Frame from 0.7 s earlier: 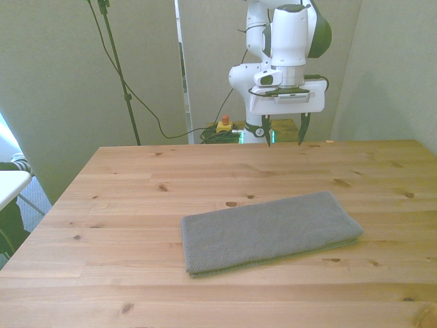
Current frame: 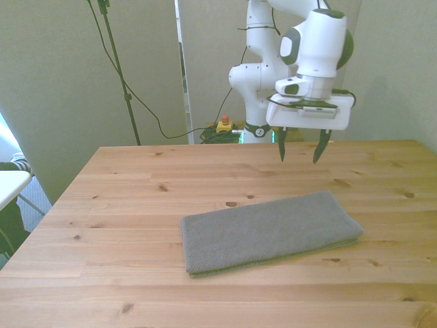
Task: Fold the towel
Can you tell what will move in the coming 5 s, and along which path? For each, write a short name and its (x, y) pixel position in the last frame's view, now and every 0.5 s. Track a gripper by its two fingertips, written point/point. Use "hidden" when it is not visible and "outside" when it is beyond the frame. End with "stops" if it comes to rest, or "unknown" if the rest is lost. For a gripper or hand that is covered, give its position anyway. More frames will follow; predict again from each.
gray towel: (267, 232) (267, 232) (267, 232) (267, 232) (267, 232) (267, 232) (267, 232) (266, 232) (265, 231) (259, 230) (254, 230)
gripper: (286, 161)/(315, 164) (325, 174)/(349, 185) (342, 189)/(361, 201) (332, 195)/(350, 208) (328, 199)/(348, 212) (330, 202)/(347, 213) (332, 208)/(342, 213) (336, 211)/(337, 211) (325, 194)/(325, 194) (295, 182)/(295, 182) (283, 179)/(283, 179)

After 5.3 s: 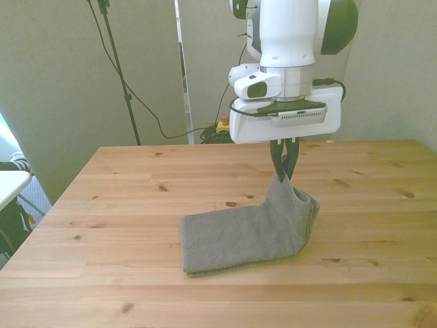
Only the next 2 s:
gray towel: (253, 230) (243, 230) (232, 228) (228, 231) (228, 236)
gripper: (282, 180)/(282, 180) (258, 179)/(258, 179) (220, 177)/(220, 177) (203, 182)/(203, 182) (196, 174)/(215, 172)

